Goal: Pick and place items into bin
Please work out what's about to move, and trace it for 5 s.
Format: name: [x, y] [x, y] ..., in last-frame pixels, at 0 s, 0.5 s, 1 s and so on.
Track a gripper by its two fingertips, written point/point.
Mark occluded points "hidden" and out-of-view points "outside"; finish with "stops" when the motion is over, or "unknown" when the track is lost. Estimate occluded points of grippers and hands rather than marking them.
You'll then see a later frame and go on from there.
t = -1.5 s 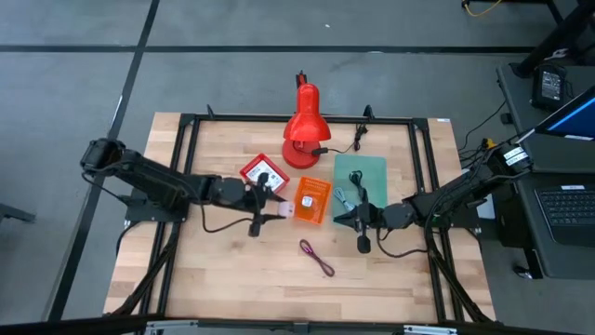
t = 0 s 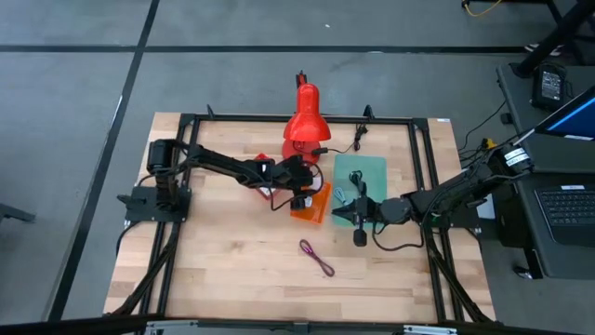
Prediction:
pink charger block: [314, 183] [313, 187] [312, 190] [311, 193] stops
robot's left gripper: [314, 179]/[315, 190] [314, 181]/[314, 193] [315, 187]/[315, 199] [316, 187]/[315, 200] [315, 190]/[314, 201] [301, 210]/[300, 211] [282, 214]/[282, 214] [272, 207]/[272, 207] stops
robot's right gripper: [332, 212]/[332, 212] [333, 212]/[333, 212] [333, 212]/[333, 212] [333, 212]/[333, 212] [333, 213]/[333, 212] [332, 215]/[332, 215] [332, 215]/[332, 215] [327, 219]/[327, 219] [321, 246]/[321, 246] [323, 256]/[323, 256] [324, 260]/[326, 253]

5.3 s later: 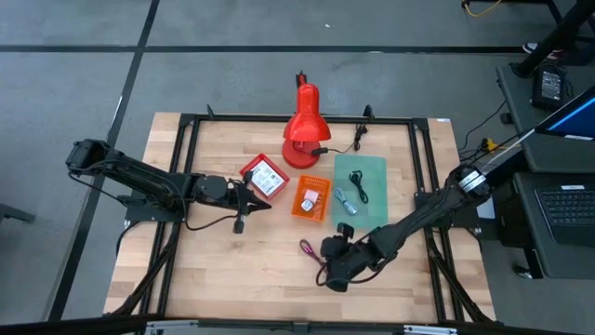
coiled maroon cable: [317, 258] [317, 258] [317, 258] [316, 259] [316, 261] [314, 256] [313, 249] [317, 247] [326, 234] [339, 213] [353, 193]
robot's right gripper: [322, 263]/[325, 252] [322, 268]/[325, 259] [321, 267]/[324, 258] [323, 263]/[325, 260] [325, 265]/[325, 265] [321, 259]/[321, 259] [320, 254]/[320, 254] [317, 249]/[317, 249] [319, 245]/[319, 245] [331, 218]/[331, 218] [358, 196]/[358, 196]

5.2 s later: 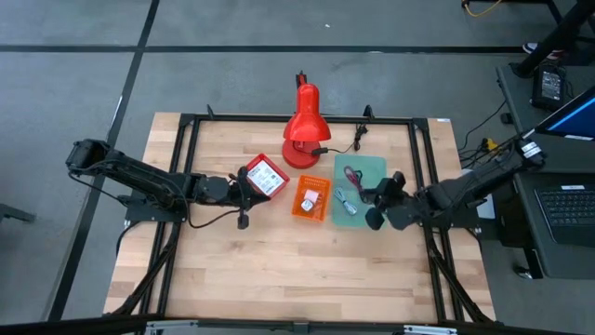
coiled maroon cable: [358, 185] [357, 188] [355, 191] [351, 201] stops
robot's left gripper: [270, 198]/[270, 199] [270, 198]/[270, 198] [270, 198]/[270, 198] [272, 195]/[272, 195] [268, 178]/[268, 178] [252, 174]/[252, 174] [238, 171]/[238, 171] stops
robot's right gripper: [363, 192]/[363, 192] [369, 192]/[369, 192] [367, 190]/[368, 189] [360, 191]/[363, 187] [356, 187]/[356, 187] [348, 190]/[348, 190] [352, 177]/[352, 177] [367, 175]/[367, 175] [381, 180]/[381, 180] [373, 184]/[373, 184] [371, 185]/[371, 185]

